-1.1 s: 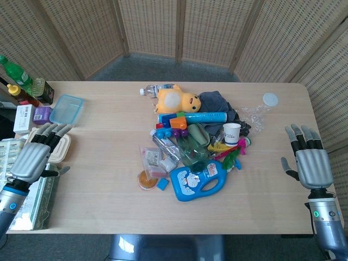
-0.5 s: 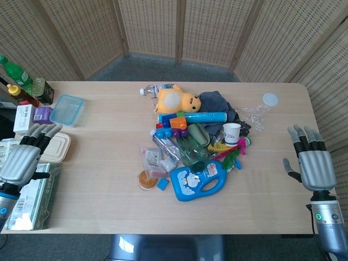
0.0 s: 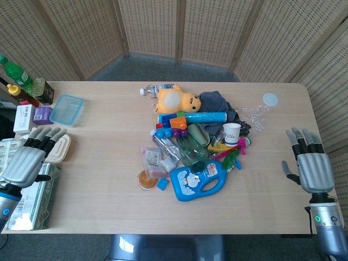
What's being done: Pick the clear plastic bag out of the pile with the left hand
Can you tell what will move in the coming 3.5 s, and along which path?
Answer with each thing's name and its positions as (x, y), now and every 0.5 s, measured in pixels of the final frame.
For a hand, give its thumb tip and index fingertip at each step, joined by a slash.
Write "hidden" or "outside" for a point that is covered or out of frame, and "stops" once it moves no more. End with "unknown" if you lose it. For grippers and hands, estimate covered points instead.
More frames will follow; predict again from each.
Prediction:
clear plastic zip bag: (153, 163) (153, 163) (154, 163) (155, 163) (156, 162) (155, 159) (142, 141) (128, 121)
left robot hand: (60, 171)/(66, 130) (97, 175)/(116, 142) (116, 175)/(137, 147) (130, 173)/(149, 147) (142, 168)/(154, 149) (148, 158)/(152, 148) (135, 140)/(135, 131) (116, 123)/(115, 112)
right robot hand: (284, 162)/(288, 130) (293, 165)/(299, 133) (299, 166)/(306, 134) (304, 168)/(312, 136) (306, 169)/(315, 137) (306, 170)/(314, 137) (301, 169)/(310, 137) (298, 168)/(306, 136)

